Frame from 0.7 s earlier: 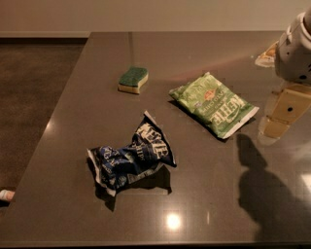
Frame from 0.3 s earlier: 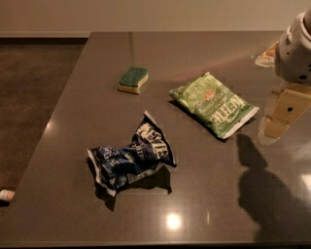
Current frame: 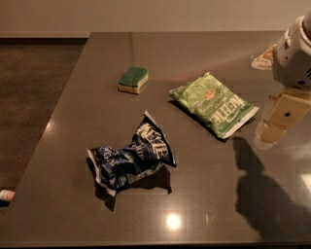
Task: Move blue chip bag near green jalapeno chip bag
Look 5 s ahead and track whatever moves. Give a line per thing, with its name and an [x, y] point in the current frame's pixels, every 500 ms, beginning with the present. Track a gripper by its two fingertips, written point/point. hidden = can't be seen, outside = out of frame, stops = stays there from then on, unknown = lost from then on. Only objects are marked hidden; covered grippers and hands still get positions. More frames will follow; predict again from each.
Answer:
blue chip bag: [132, 158] [132, 158] [132, 158] [132, 158] [132, 158] [131, 158] [127, 163] [150, 142] [178, 113] [202, 93] [210, 107]
robot gripper: [252, 65]/[261, 146] [237, 76]/[248, 160] [215, 90]/[228, 173] [188, 103]/[205, 185] [157, 112]/[181, 195] [139, 123]/[163, 192] [137, 137]/[149, 172] [158, 114]/[165, 136] [188, 88]/[192, 105] [213, 71]/[216, 85] [218, 66]/[220, 90]

